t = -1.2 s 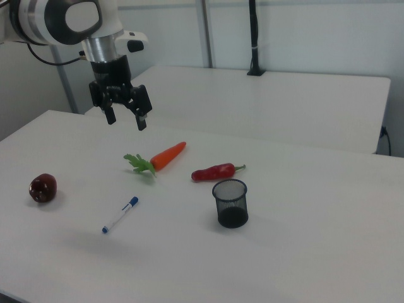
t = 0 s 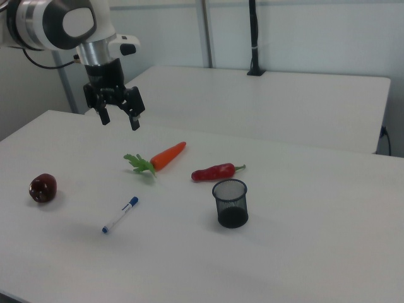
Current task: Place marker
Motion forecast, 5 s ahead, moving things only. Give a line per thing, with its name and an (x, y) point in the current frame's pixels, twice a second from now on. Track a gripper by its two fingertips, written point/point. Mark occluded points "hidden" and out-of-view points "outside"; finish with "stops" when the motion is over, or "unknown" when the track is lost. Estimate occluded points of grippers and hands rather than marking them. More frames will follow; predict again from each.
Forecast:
blue and white marker: (121, 215) (121, 215) (121, 215) (121, 215) (121, 215) (117, 201) (112, 187) (134, 175) (176, 166) (219, 157) (235, 158)
gripper: (135, 129)/(108, 124) (124, 146)/(98, 141) (126, 172)/(102, 167) (134, 194)/(112, 189) (137, 209)/(124, 206) (132, 209)/(129, 208) (127, 192)/(123, 191) (120, 157)/(116, 156) (166, 152)/(162, 151) (231, 144)/(226, 142) (258, 143)/(253, 141)

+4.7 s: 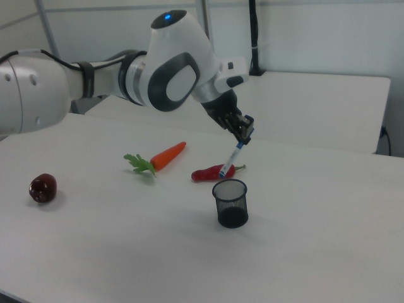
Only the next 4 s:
blue and white marker: (237, 153) (234, 162) (231, 171) (231, 182) (232, 193) stops
gripper: (247, 141)/(242, 139) (257, 149)/(252, 148) (242, 160)/(238, 158) (243, 161)/(236, 158) (248, 158)/(224, 148) (208, 139)/(185, 133) (155, 136)/(130, 132) (127, 129)/(100, 127) (132, 129)/(104, 127)

